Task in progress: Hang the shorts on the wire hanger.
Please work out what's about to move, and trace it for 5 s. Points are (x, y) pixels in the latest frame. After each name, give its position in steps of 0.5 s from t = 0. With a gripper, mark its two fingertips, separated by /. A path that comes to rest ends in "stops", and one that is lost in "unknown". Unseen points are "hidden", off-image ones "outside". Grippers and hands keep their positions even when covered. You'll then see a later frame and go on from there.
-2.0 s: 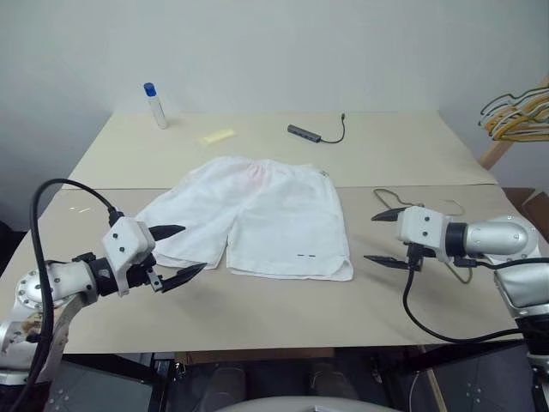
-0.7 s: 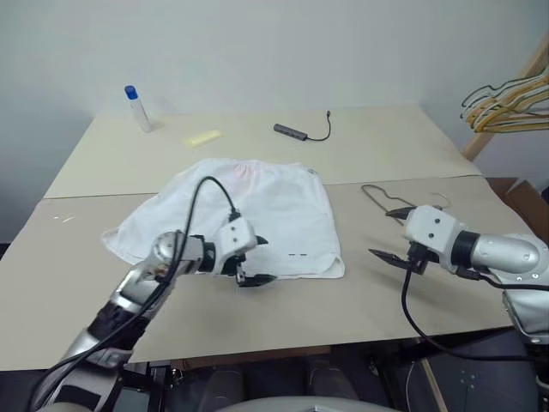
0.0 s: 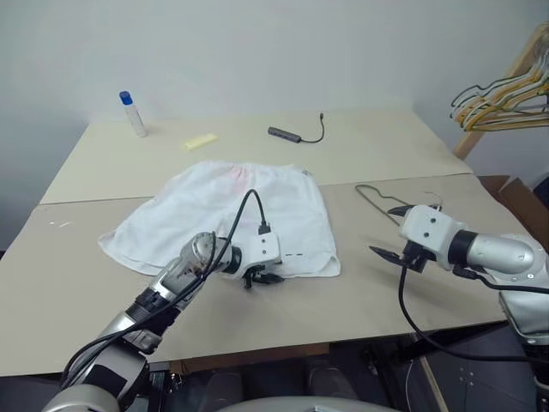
white shorts: (233, 220) (221, 221) (196, 236) (192, 238) (191, 239) (191, 236) (227, 211) (244, 225) (238, 253) (232, 262) (228, 263)
green wire hanger: (408, 219) (403, 217) (415, 221) (414, 221) (412, 220) (413, 221) (413, 220) (393, 214) (416, 221) (416, 221) (412, 220)
left gripper: (281, 260)/(285, 279) (265, 270)/(267, 274) (163, 286)/(165, 290) (156, 284)/(158, 289) (157, 285)/(159, 289) (155, 280)/(157, 284) (193, 243)/(195, 247) (179, 251)/(181, 256) (145, 294)/(146, 298) (126, 269)/(127, 303) (172, 227)/(180, 269)
right gripper: (387, 211)/(369, 247) (380, 207)/(362, 242) (368, 202)/(351, 235) (325, 208)/(319, 238) (288, 213)/(290, 238) (283, 228)/(286, 232) (322, 212)/(324, 216) (335, 255)/(336, 259) (331, 297)/(332, 301) (322, 264)/(327, 306) (412, 215)/(387, 233)

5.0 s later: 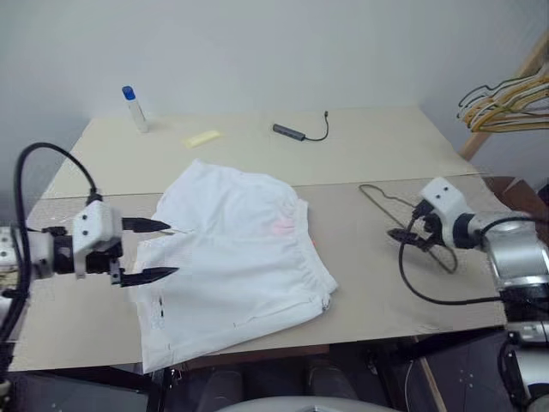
white shorts: (228, 263) (223, 264) (225, 264) (225, 264) (225, 264) (228, 263) (228, 263) (227, 263) (223, 265) (220, 266) (216, 267)
green wire hanger: (412, 220) (405, 216) (407, 217) (407, 216) (332, 156) (278, 153) (278, 153) (255, 133) (219, 105) (199, 98) (206, 108)
left gripper: (172, 227)/(180, 269) (207, 240)/(212, 283) (207, 246)/(212, 288) (212, 227)/(222, 268) (269, 180)/(277, 179) (274, 167)/(281, 166) (275, 167)/(279, 167) (253, 151)/(257, 152) (214, 127)/(218, 130) (193, 118)/(196, 122) (199, 129)/(202, 132)
right gripper: (412, 215)/(387, 233) (415, 227)/(394, 241) (407, 239)/(400, 245) (413, 237)/(410, 239) (341, 198)/(340, 202) (298, 199)/(297, 202) (298, 199)/(296, 202) (313, 188)/(303, 210) (323, 184)/(314, 216) (297, 199)/(295, 222) (279, 199)/(277, 223)

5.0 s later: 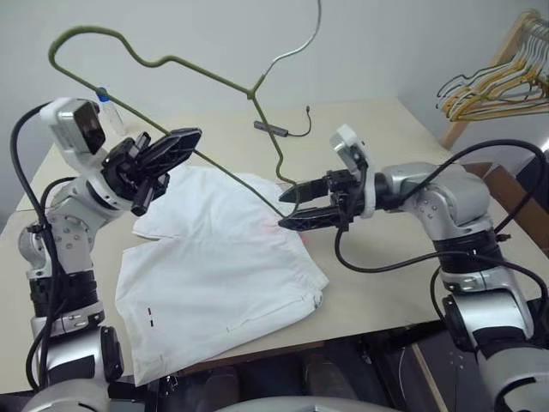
white shorts: (216, 267) (216, 267) (217, 267) (221, 265) (220, 265) (222, 264) (222, 264) (225, 264) (229, 262) (253, 246) (243, 245)
green wire hanger: (206, 108) (206, 108) (239, 92) (336, 170) (377, 242) (365, 239) (364, 242) (351, 235) (334, 230) (333, 194) (316, 176)
left gripper: (199, 129)/(202, 132) (198, 130)/(202, 133) (230, 163)/(237, 178) (226, 222)/(238, 257) (226, 237)/(234, 274) (225, 242)/(232, 280) (225, 241)/(233, 279) (227, 239)/(237, 276) (230, 239)/(240, 276) (230, 241)/(240, 278) (233, 196)/(245, 236)
right gripper: (279, 199)/(277, 223) (272, 213)/(270, 216) (281, 202)/(280, 206) (353, 248)/(353, 251) (395, 297)/(395, 300) (386, 296)/(386, 300) (385, 297)/(385, 301) (377, 292)/(377, 296) (365, 280)/(365, 283) (356, 248)/(356, 251) (352, 234)/(352, 238)

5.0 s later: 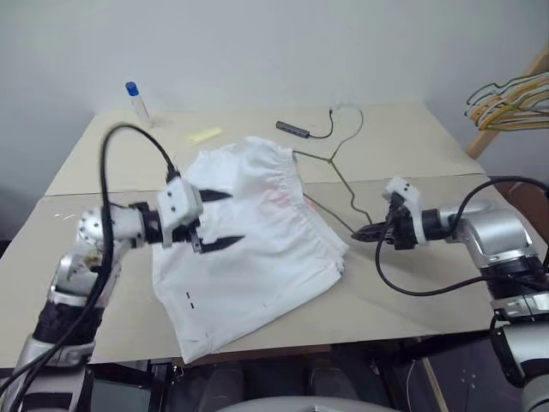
white shorts: (243, 245) (234, 253) (227, 262) (222, 270) (222, 270) (218, 270) (215, 269) (235, 264) (250, 262) (255, 250) (254, 244)
green wire hanger: (316, 176) (286, 183) (258, 198) (254, 203) (253, 197) (242, 185) (239, 183) (241, 188) (239, 197) (241, 187) (241, 182)
left gripper: (233, 196)/(245, 236) (223, 170)/(232, 213) (212, 177)/(214, 218) (220, 206)/(221, 209) (215, 203)/(217, 206) (204, 197)/(206, 199) (202, 195)/(203, 197) (198, 203)/(200, 205) (194, 207)/(196, 209) (197, 197)/(199, 198) (199, 194)/(200, 196)
right gripper: (352, 234)/(352, 238) (337, 231)/(337, 233) (323, 233)/(323, 235) (320, 237)/(319, 239) (316, 214)/(311, 235) (351, 201)/(337, 228) (313, 236)/(298, 249) (321, 221)/(320, 224) (335, 214)/(335, 217) (319, 186)/(318, 188) (304, 175)/(300, 186)

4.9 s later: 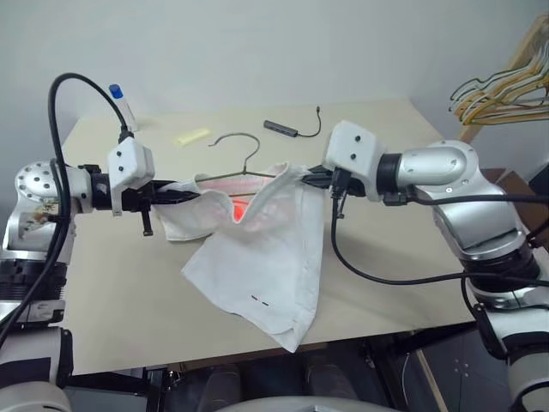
white shorts: (253, 243) (259, 247) (259, 249) (259, 250) (256, 244) (293, 233) (387, 217) (474, 206) (482, 212) (489, 216) (486, 215)
green wire hanger: (241, 181) (243, 185) (243, 187) (243, 188) (248, 176) (256, 168) hidden hidden hidden hidden hidden
left gripper: (199, 193)/(201, 196) (197, 196)/(199, 198) (197, 200)/(199, 203) (192, 179)/(203, 198) (170, 153)/(189, 186) (141, 119)/(167, 157) (149, 113)/(172, 151) (158, 108)/(179, 148) (165, 125)/(185, 166) (172, 139)/(190, 180) (185, 136)/(197, 182)
right gripper: (303, 176)/(301, 179) (306, 173)/(296, 214) (306, 181)/(294, 203) (298, 200)/(294, 207) (301, 200)/(299, 204) (306, 199)/(305, 203) outside outside outside outside outside

